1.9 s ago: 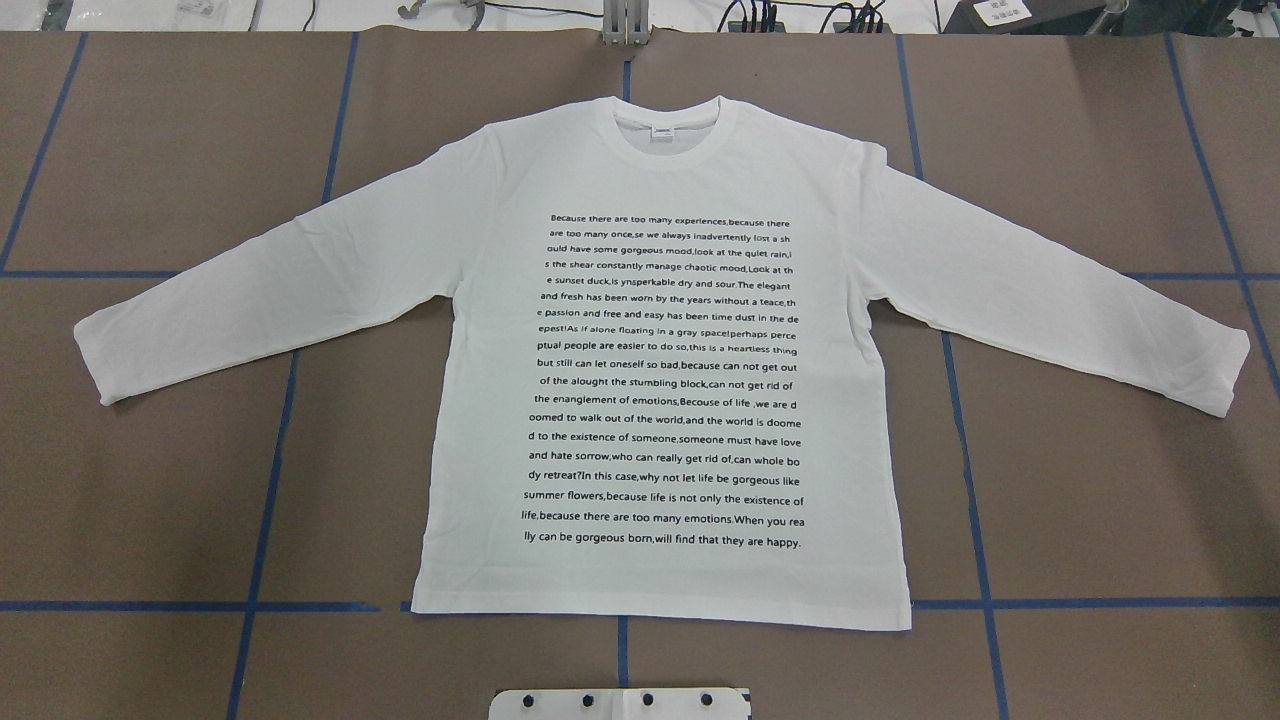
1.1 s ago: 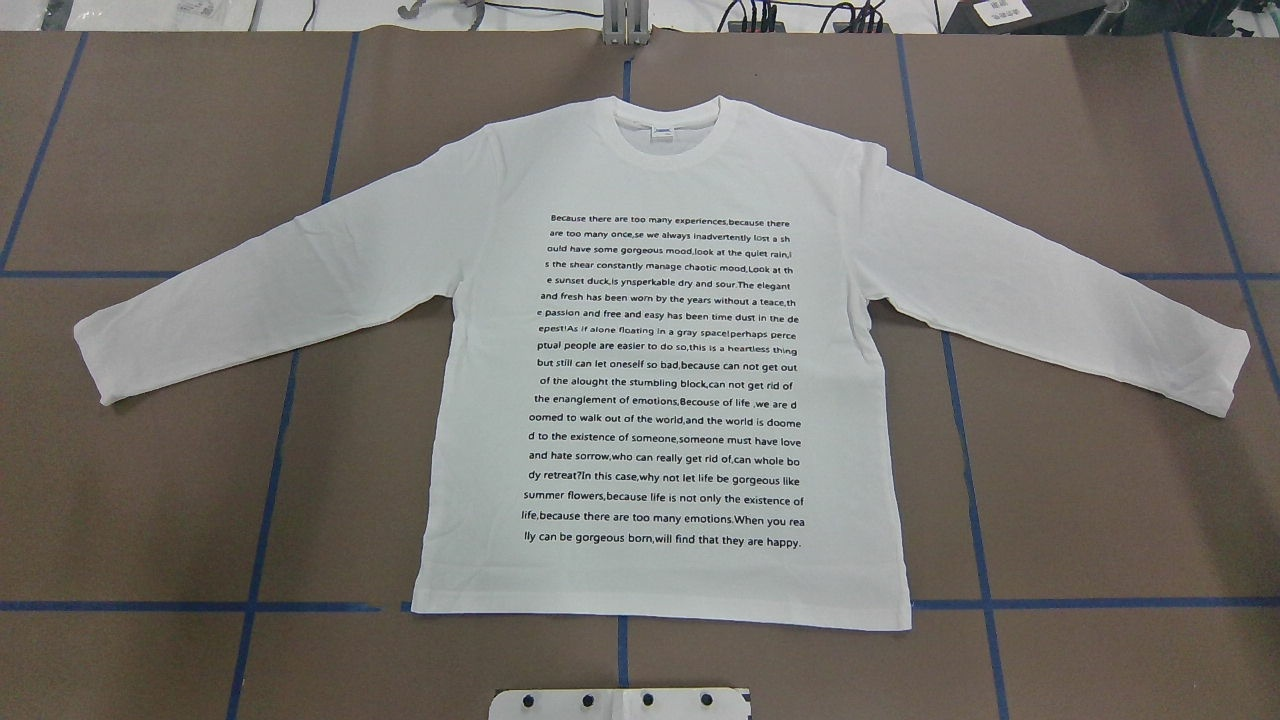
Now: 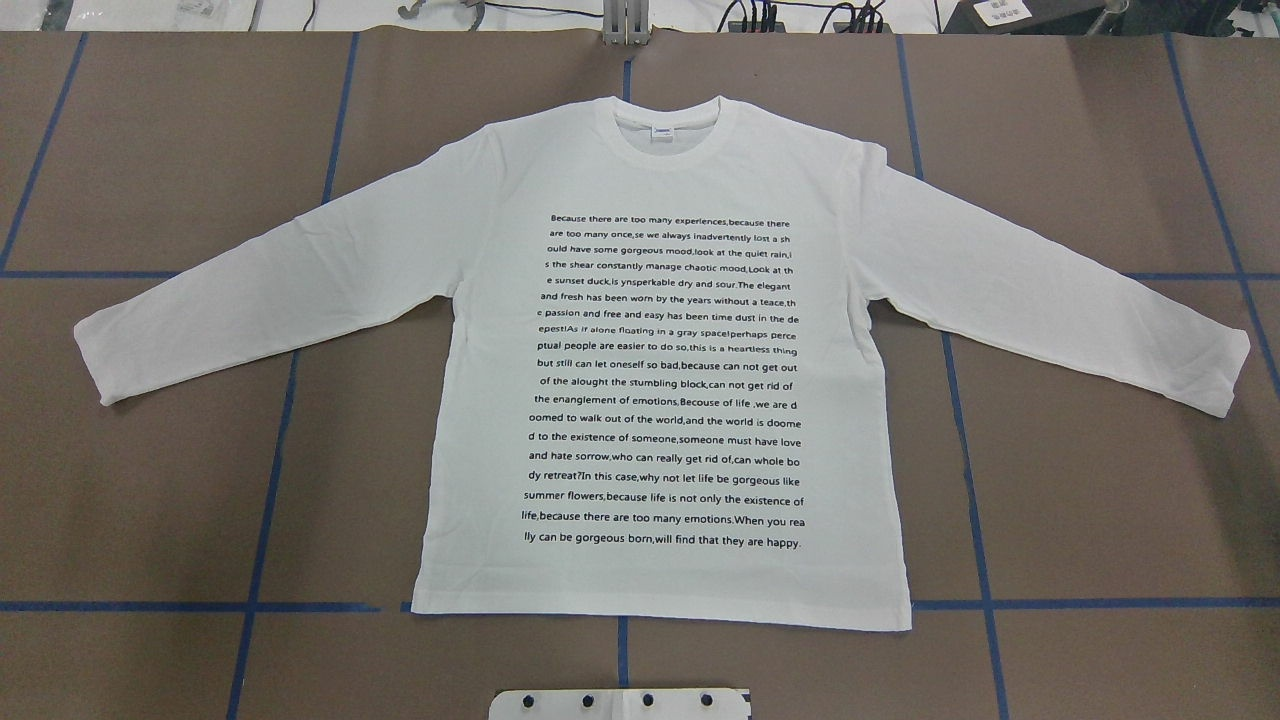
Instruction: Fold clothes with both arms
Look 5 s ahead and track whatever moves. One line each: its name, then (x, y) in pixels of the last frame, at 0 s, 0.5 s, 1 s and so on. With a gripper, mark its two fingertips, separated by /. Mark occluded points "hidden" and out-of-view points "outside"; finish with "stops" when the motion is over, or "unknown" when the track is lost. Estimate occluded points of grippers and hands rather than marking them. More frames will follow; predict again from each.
robot's right gripper: outside (1243, 331)/outside (1225, 323)/outside (1215, 327)/(1273, 343) (1213, 329)/(1271, 344) (1214, 330)/(1266, 344) (1216, 333)/(1265, 346) (1218, 337)/(1264, 349) (1228, 346)/(1253, 353) (1229, 341)/(1230, 342) (1132, 267)/(1133, 268)

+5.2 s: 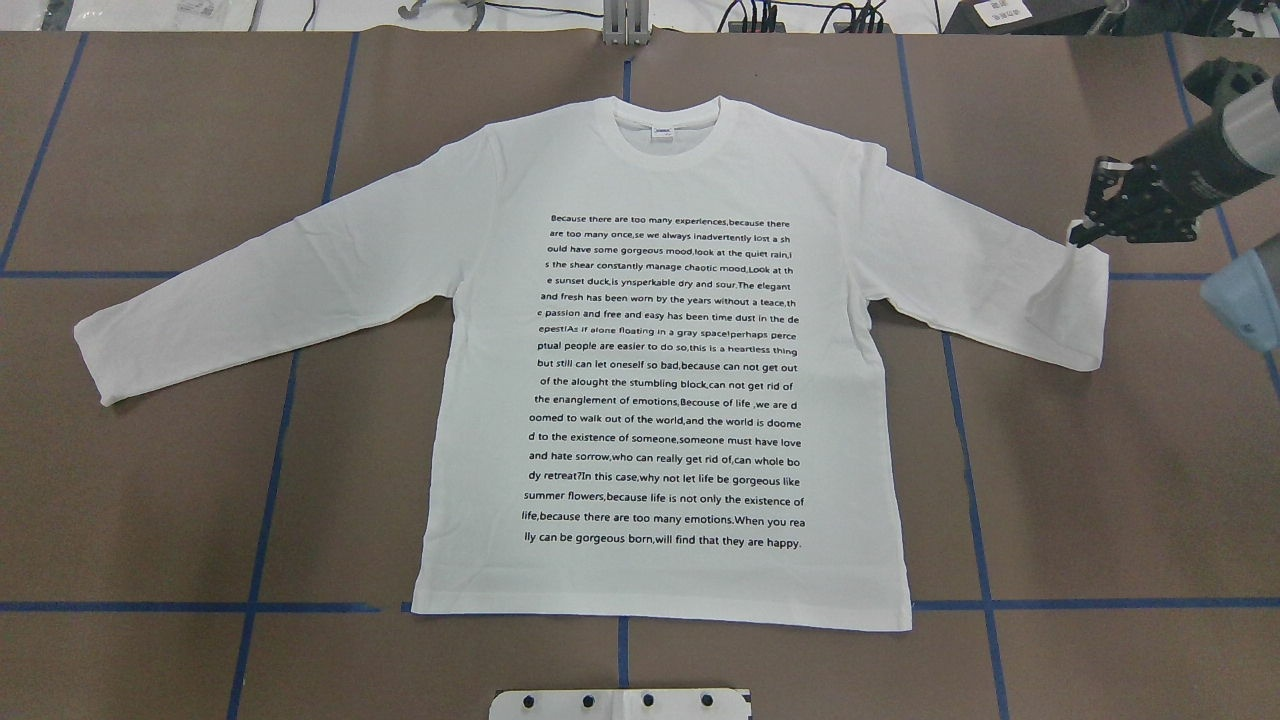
white long-sleeved printed shirt: (640, 360) (618, 360) (610, 362) stops
robot's left gripper: outside outside outside outside outside outside outside (7, 314)/(58, 309) (72, 321)/(122, 316) (79, 323)/(127, 322) (68, 320)/(115, 319)
robot's right gripper: (1065, 236)/(1066, 236) (798, 134)/(799, 135) (581, 152)/(582, 153) (477, 195)/(478, 195) (459, 215)/(461, 216) (435, 196)/(480, 224) (462, 179)/(529, 226) (564, 180)/(628, 230) (602, 188)/(665, 238) stops

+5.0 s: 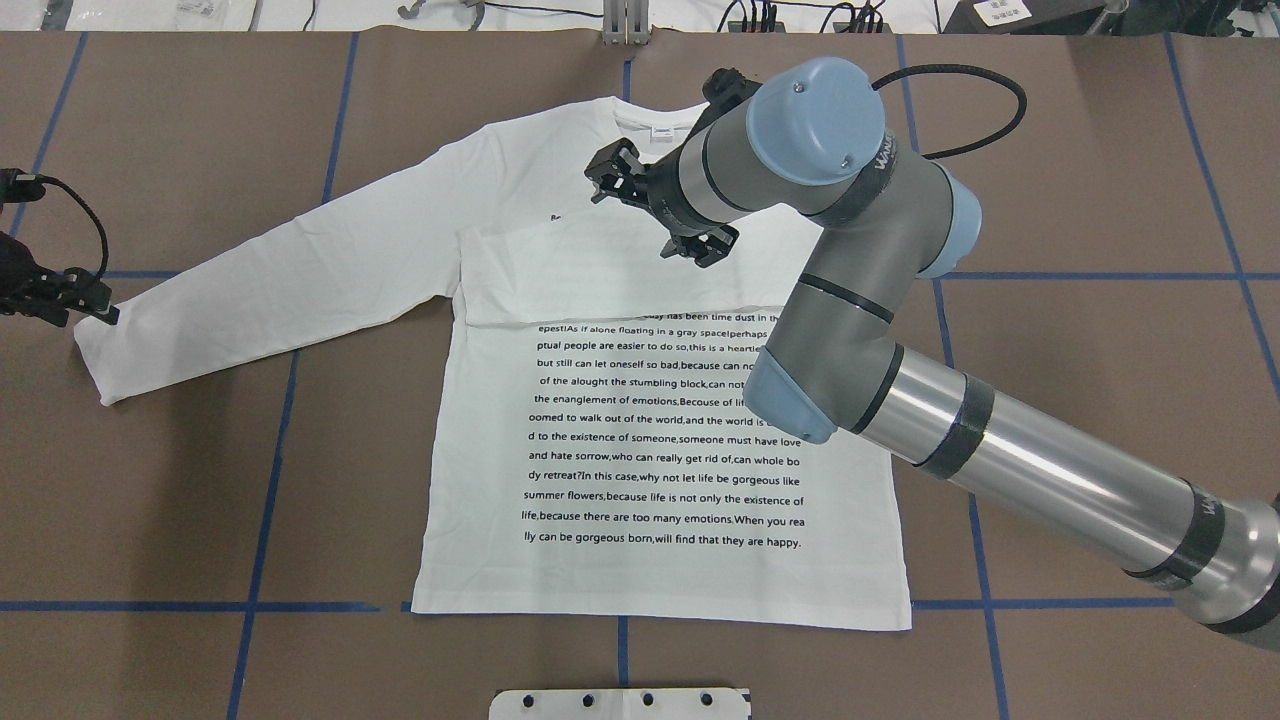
white long-sleeved printed shirt: (606, 364) (606, 364) (606, 364) (606, 364) (606, 364) (615, 365) (629, 365) (642, 366) (658, 370) stops
robot's left gripper: (68, 320)/(115, 319) (71, 321)/(111, 320) (71, 322)/(111, 321) (71, 324)/(110, 323) (80, 326)/(103, 325) (103, 317)/(104, 317) (224, 258)/(225, 258) (493, 234)/(494, 233) (683, 206)/(684, 206) (773, 249)/(774, 249) (801, 291)/(802, 291)
robot's right gripper: (600, 197)/(663, 247) (600, 198)/(663, 247) (600, 198)/(663, 248) (600, 198)/(663, 248) (600, 198)/(663, 248) (602, 193)/(665, 244) (717, 169)/(779, 221) (834, 163)/(897, 209) (902, 182)/(965, 223) (963, 191)/(1027, 227) (985, 196)/(1049, 230)

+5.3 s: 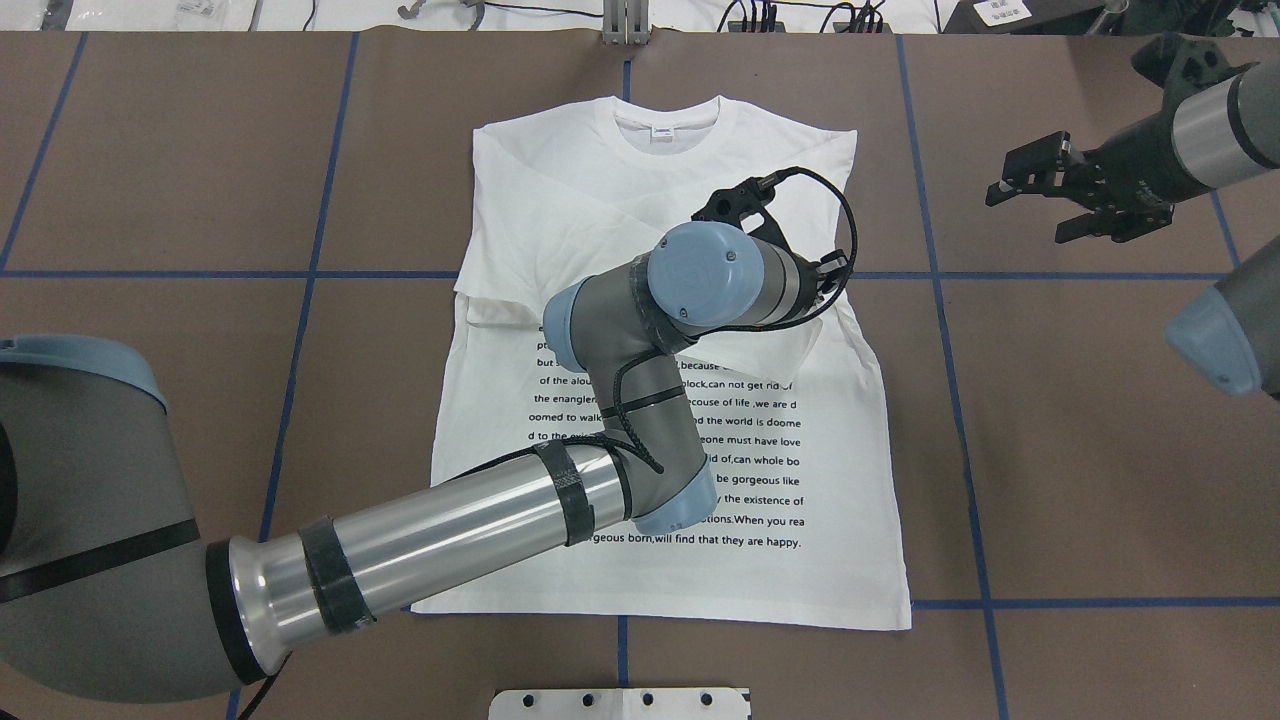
robot's left gripper: (814, 297)/(815, 297) (829, 295)/(830, 294) (846, 296)/(847, 296) (836, 304)/(871, 286) (689, 318)/(743, 293) (524, 327)/(579, 312) (471, 343)/(529, 328) stops
robot's right gripper: (990, 199)/(1054, 232) (991, 199)/(1055, 233) (991, 200)/(1055, 233) (994, 202)/(1058, 237) (969, 288)/(1033, 335) (887, 477)/(953, 525) (868, 585)/(933, 634) (857, 600)/(913, 643) (873, 598)/(921, 634) stops

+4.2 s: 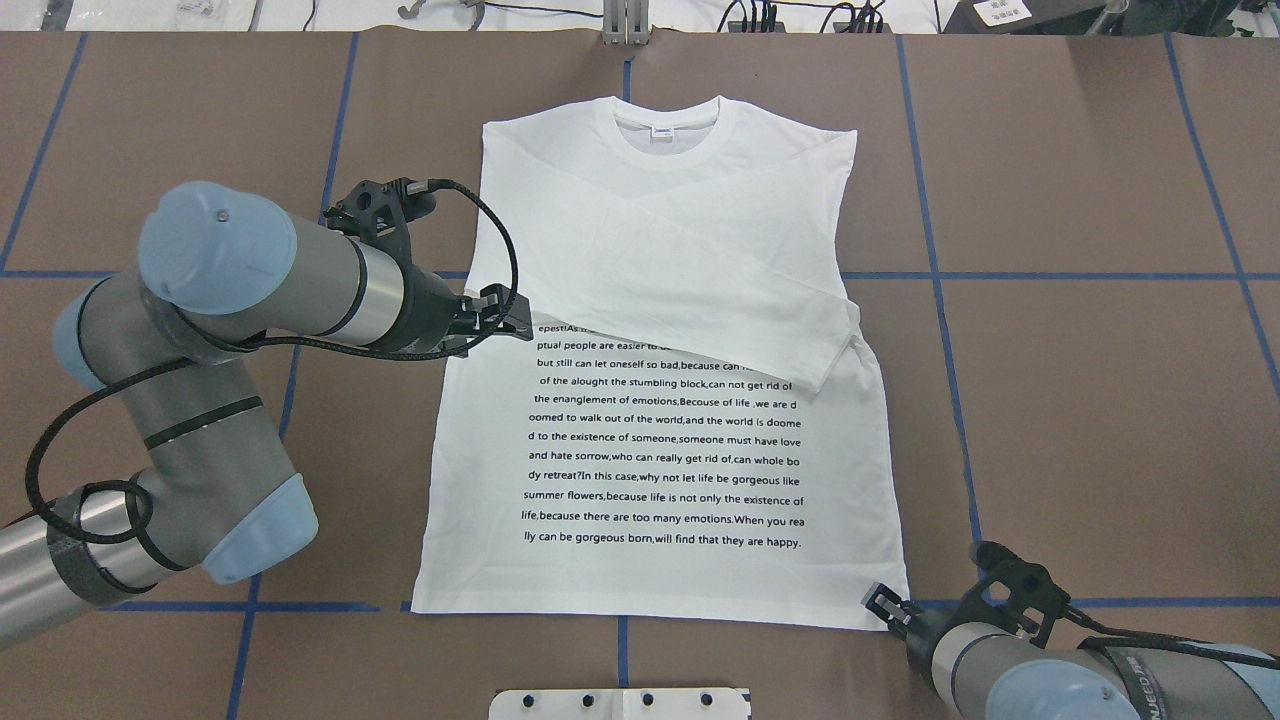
white long-sleeved printed shirt: (664, 372) (664, 372) (664, 372) (664, 372) (664, 372) (664, 372) (664, 372) (664, 372) (664, 372) (662, 374) (652, 402)
robot's left gripper: (469, 348)/(528, 332) (468, 348)/(528, 332) (467, 348)/(527, 332) (465, 348)/(526, 332) (439, 393)/(500, 370) (399, 523)/(463, 495) (392, 613)/(454, 583) (399, 617)/(446, 593) (421, 603)/(422, 603) (417, 605)/(417, 605) (407, 658)/(407, 658)
robot's right gripper: (877, 600)/(921, 632) (877, 602)/(917, 633) (879, 605)/(913, 631) (894, 617)/(896, 619) (892, 617)/(893, 618) (892, 617)/(893, 618) (890, 615)/(891, 616) (890, 609)/(891, 610) (890, 609)/(892, 609) (886, 610)/(887, 611) (899, 652)/(901, 653)

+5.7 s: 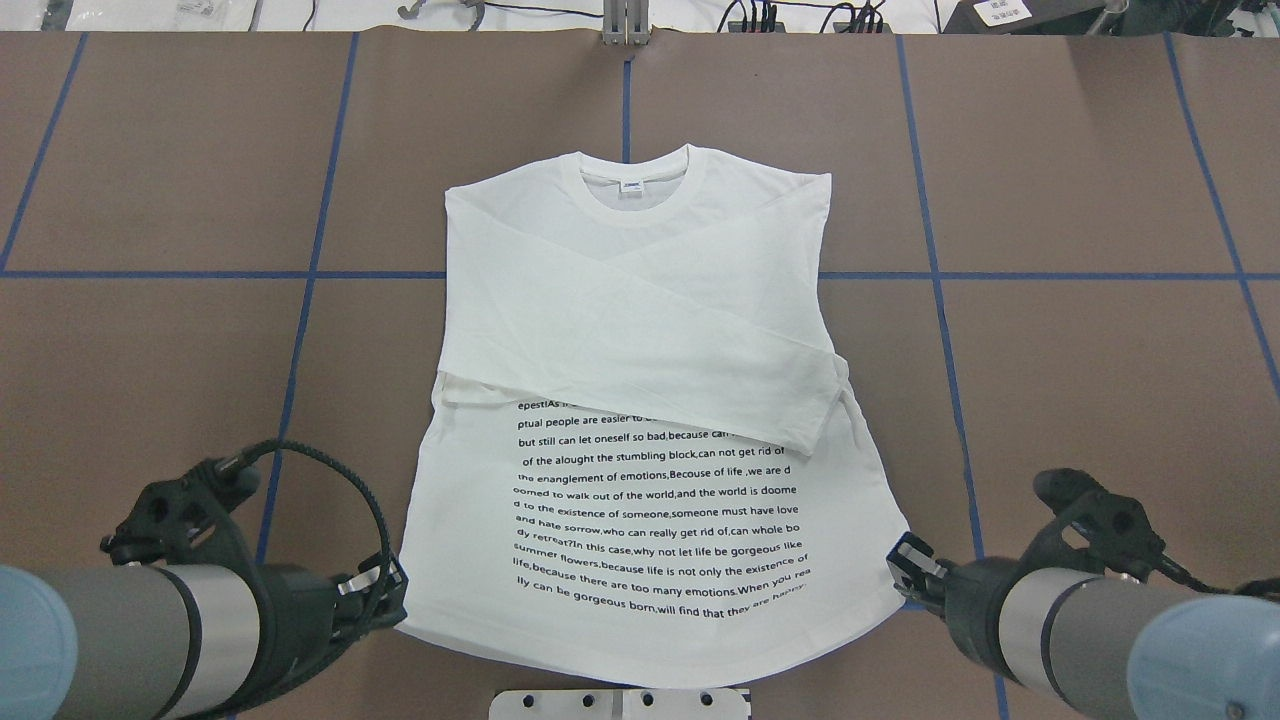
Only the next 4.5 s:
white long-sleeved printed shirt: (644, 426) (645, 356) (646, 312) (644, 293) (642, 285) stops
robot's left gripper: (398, 605)/(398, 605) (402, 419)/(403, 418) (438, 271)/(438, 271) (417, 195)/(417, 195) (430, 181)/(430, 181) (437, 183)/(437, 182) (435, 184)/(441, 181) (432, 179)/(445, 173) (426, 178)/(440, 171) (421, 181)/(434, 174)
robot's right gripper: (901, 577)/(902, 579) (871, 408)/(872, 409) (867, 279)/(868, 279) (863, 213)/(864, 214) (835, 187)/(836, 187) (828, 184)/(829, 185) (815, 175)/(836, 186) (818, 197)/(850, 217) (823, 299)/(860, 329) (828, 336)/(866, 369)

